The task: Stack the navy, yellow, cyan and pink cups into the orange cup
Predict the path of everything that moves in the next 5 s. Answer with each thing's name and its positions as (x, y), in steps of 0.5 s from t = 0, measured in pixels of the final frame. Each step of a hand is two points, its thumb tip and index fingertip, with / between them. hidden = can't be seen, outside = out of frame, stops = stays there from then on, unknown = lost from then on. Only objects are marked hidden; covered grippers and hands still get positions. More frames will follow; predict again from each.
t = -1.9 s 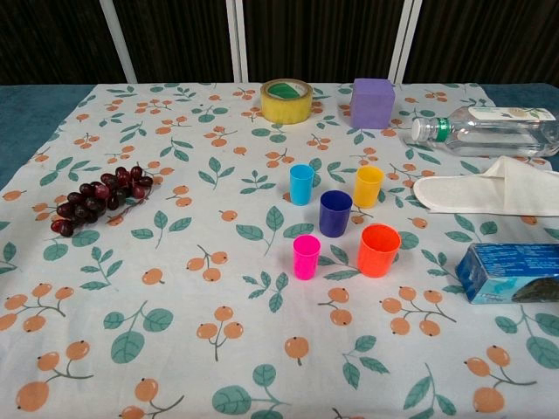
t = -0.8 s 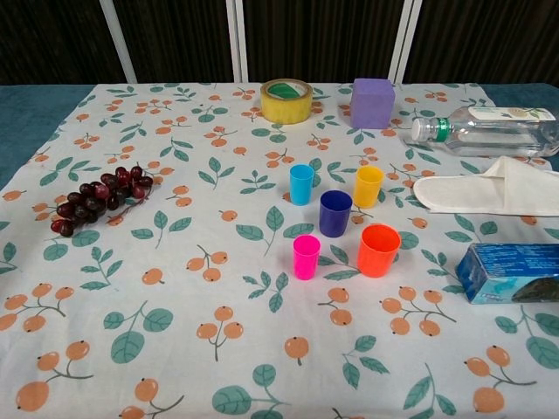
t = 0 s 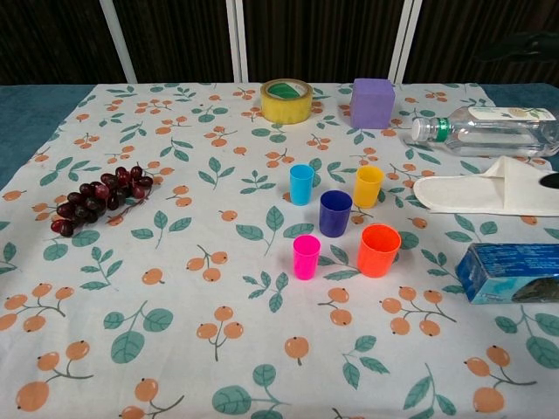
navy cup: (335, 214) (335, 214) (335, 214) (335, 214) (335, 214) (335, 214) (335, 214) (333, 212) (337, 181) (369, 195) (377, 209)
robot hand: (541, 181)/(476, 57) (416, 181)/(361, 92) (350, 205)/(315, 152) (332, 199)/(311, 162) (338, 209)/(318, 175) (343, 215)/(327, 185) (337, 216)/(325, 191) (335, 214)/(323, 190) (340, 182)/(327, 157) (376, 197)/(355, 169) (384, 213)/(364, 184)

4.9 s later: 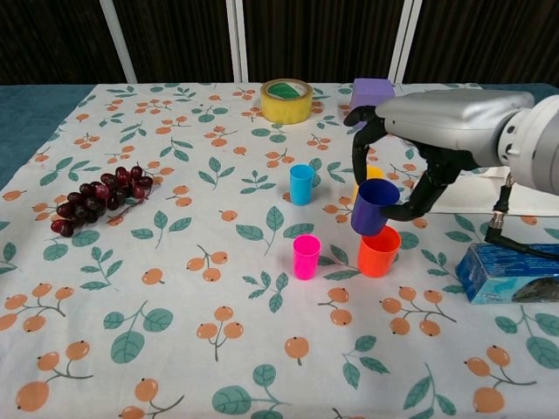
navy cup: (375, 207) (384, 216) (382, 232) (377, 246) stops
robot hand: (382, 211)/(362, 182) (392, 221)/(372, 193) (396, 226)/(362, 173) (395, 215)/(352, 139) (387, 164)/(361, 103) (382, 182)/(364, 145) (374, 185)/(362, 156) (368, 187)/(360, 166) (368, 187)/(362, 167) (363, 185)/(359, 165) (367, 180)/(355, 156)

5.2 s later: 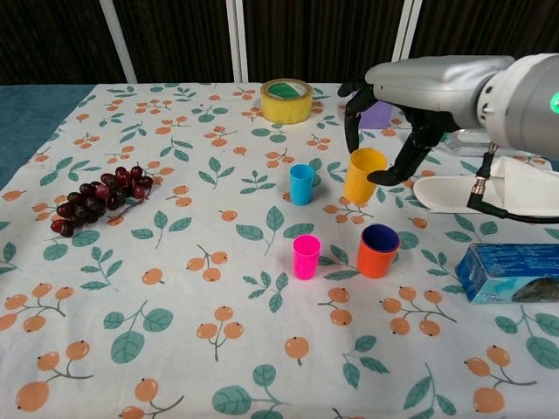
yellow cup: (364, 175) (388, 200) (387, 217) (387, 229) (378, 246) stops
cyan cup: (301, 184) (301, 184) (301, 184) (301, 184) (301, 184) (301, 184) (301, 184) (301, 184) (301, 184) (304, 181) (332, 172)
robot hand: (369, 177)/(354, 152) (395, 203)/(376, 175) (394, 222)/(376, 194) (395, 227)/(372, 190) (380, 207)/(339, 130) (332, 174)/(307, 111) (307, 182)/(292, 147) (297, 183)/(288, 157) (297, 185)/(293, 165) (300, 182)/(296, 163) (332, 174)/(321, 153)

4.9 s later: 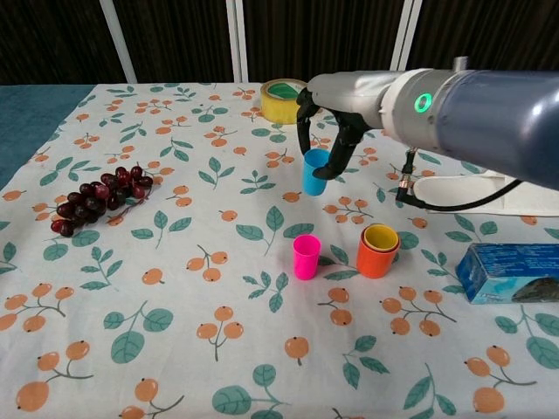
cyan cup: (316, 172) (397, 174) (394, 204) (385, 214) (391, 225) (380, 242) stops
robot hand: (314, 173)/(306, 153) (401, 178)/(384, 155) (397, 209)/(381, 185) (388, 219)/(373, 195) (394, 232)/(379, 209) (382, 231)/(343, 174) (338, 254)/(309, 206) (320, 262)/(300, 227) (313, 262)/(297, 231) (310, 262)/(298, 234) (312, 257)/(302, 230)

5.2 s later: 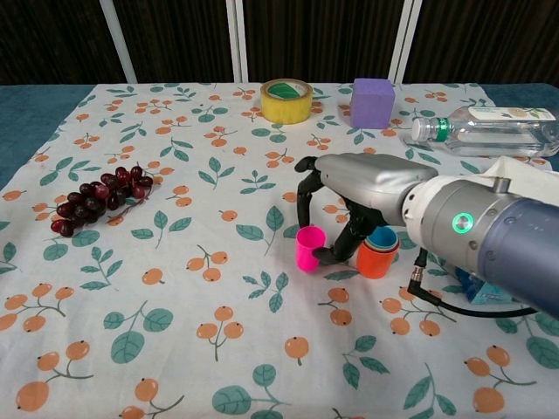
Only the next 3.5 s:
pink cup: (309, 248) (336, 215) (360, 203) (383, 208) (383, 221) (382, 237) (379, 245) (379, 245)
robot hand: (314, 253)/(304, 227) (342, 217)/(331, 192) (367, 204)/(355, 179) (392, 209)/(379, 184) (391, 224)/(378, 199) (397, 225)/(375, 180) (404, 211)/(369, 134) outside

